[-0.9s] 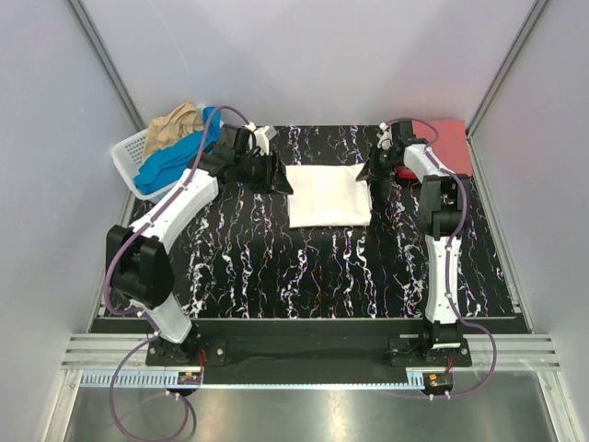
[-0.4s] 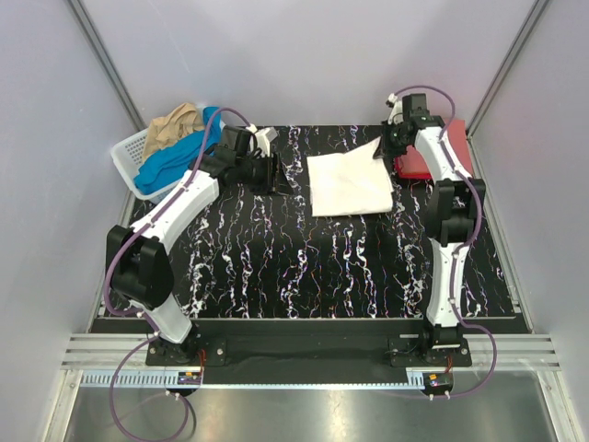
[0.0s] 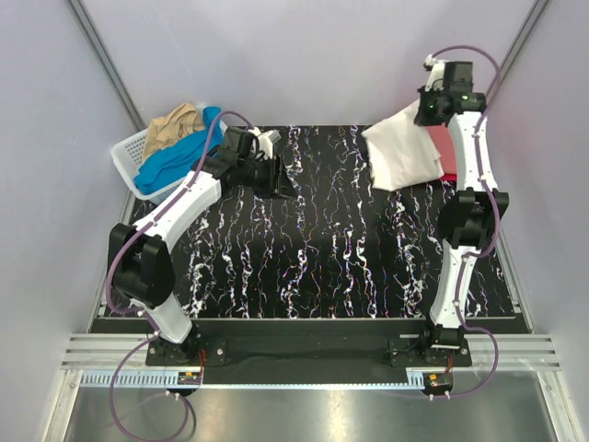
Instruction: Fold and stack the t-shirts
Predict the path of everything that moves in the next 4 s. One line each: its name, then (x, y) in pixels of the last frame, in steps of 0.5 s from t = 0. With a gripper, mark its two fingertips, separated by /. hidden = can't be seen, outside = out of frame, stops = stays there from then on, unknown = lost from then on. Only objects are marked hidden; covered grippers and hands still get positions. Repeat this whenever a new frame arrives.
folded white t-shirt: (402, 150) (424, 146) (427, 143) (432, 139) (441, 126) (437, 131) stops
robot's left gripper: (289, 197)/(298, 196) (297, 205)/(306, 204) (298, 207)/(307, 206) (298, 207)/(307, 207) (299, 208)/(307, 207) (299, 214)/(308, 213) (299, 214)/(308, 213) (268, 169)/(292, 174) (249, 164)/(276, 174)
robot's right gripper: (417, 121)/(417, 121) (456, 119)/(456, 119) (457, 114)/(457, 114) (460, 116)/(460, 116) (470, 91)/(470, 91) (463, 114)/(472, 114) (467, 95)/(488, 101) (401, 139)/(423, 153) (408, 175)/(430, 188)

